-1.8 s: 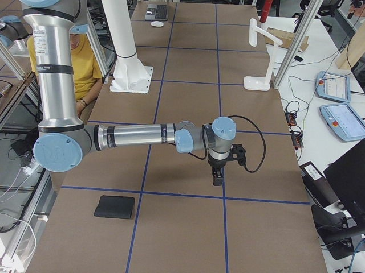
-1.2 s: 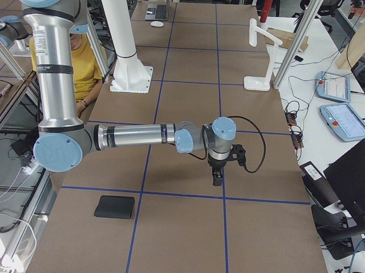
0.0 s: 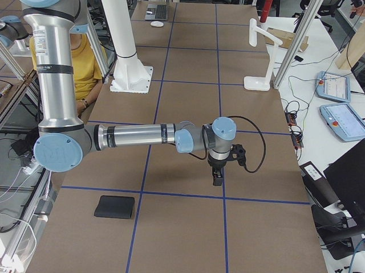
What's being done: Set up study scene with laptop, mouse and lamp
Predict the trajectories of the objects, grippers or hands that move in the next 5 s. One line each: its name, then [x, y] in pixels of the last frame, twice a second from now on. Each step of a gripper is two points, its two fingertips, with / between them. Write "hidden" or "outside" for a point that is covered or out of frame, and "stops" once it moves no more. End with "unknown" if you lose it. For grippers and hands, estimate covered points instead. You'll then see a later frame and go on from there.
grey laptop: [158, 10] [165, 9] [172, 7] [179, 6] [190, 6] [202, 6] [210, 13] [216, 29] [222, 44] [218, 54] [219, 59]
robot's left gripper: outside outside outside outside outside outside outside outside [231, 12]/[232, 12] [228, 26]/[229, 26] [226, 35]/[226, 35]

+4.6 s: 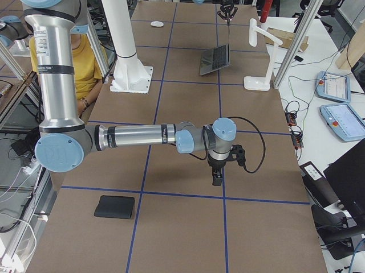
grey laptop: [218, 56] [219, 60] [220, 64] [221, 67] stops
robot's left gripper: [228, 28]/[228, 27] [226, 36]/[227, 36] [230, 41]/[231, 41] [229, 47]/[230, 47] [227, 49]/[229, 48] [223, 47]/[234, 44] [219, 35]/[232, 32] [214, 15]/[224, 15] [209, 2]/[212, 4] outside outside
robot's right gripper: [212, 167]/[215, 184] [212, 166]/[215, 184] [212, 166]/[215, 184] [212, 166]/[215, 184] [212, 166]/[215, 183] [212, 166]/[215, 183] [212, 166]/[216, 183] [213, 163]/[217, 181] [215, 158]/[220, 175] [206, 158]/[210, 175] [182, 167]/[182, 186]

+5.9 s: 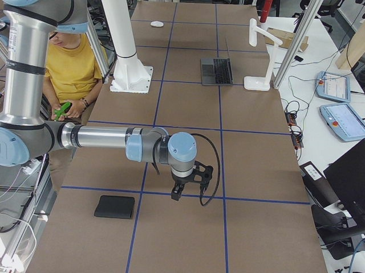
robot's right gripper: [186, 177]/[178, 196] [188, 176]/[177, 193] [181, 176]/[168, 193] [179, 191]/[166, 208] [186, 186]/[171, 203] [183, 188]/[164, 201] [161, 197]/[139, 201] [143, 203]/[121, 205] [141, 205]/[122, 206] [140, 214]/[123, 215] [133, 216]/[117, 217]

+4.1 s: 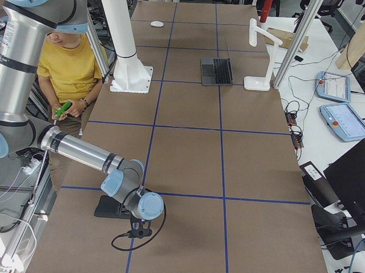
black mouse pad: [115, 207] [115, 207] [115, 207] [114, 207] [114, 207] [115, 206] [118, 204] [136, 193] [163, 175] [187, 157] [199, 135]
robot's right gripper: [141, 208]/[123, 209] [138, 215]/[121, 216] [132, 217]/[116, 217] [130, 216]/[116, 217] [131, 215]/[118, 216] [130, 214]/[122, 215] [133, 208]/[133, 208] [144, 196]/[144, 196] [169, 172]/[169, 172] [191, 147]/[191, 147] [207, 119]/[207, 119]

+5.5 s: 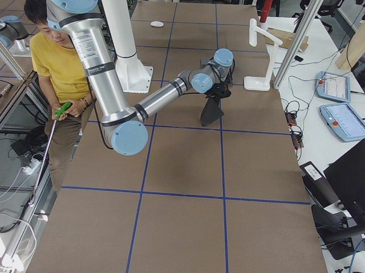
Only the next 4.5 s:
black mouse pad: [212, 112] [209, 105] [208, 101] [210, 102] [211, 103] [212, 101] [213, 99] stops
robot's right gripper: [211, 96]/[211, 96] [209, 84]/[209, 84] [212, 90]/[212, 90] [218, 98]/[218, 98] [220, 94]/[220, 94] [221, 89]/[221, 89] [224, 88]/[224, 88] [226, 88]/[223, 89] [230, 86]/[218, 89] [228, 88]/[217, 95]

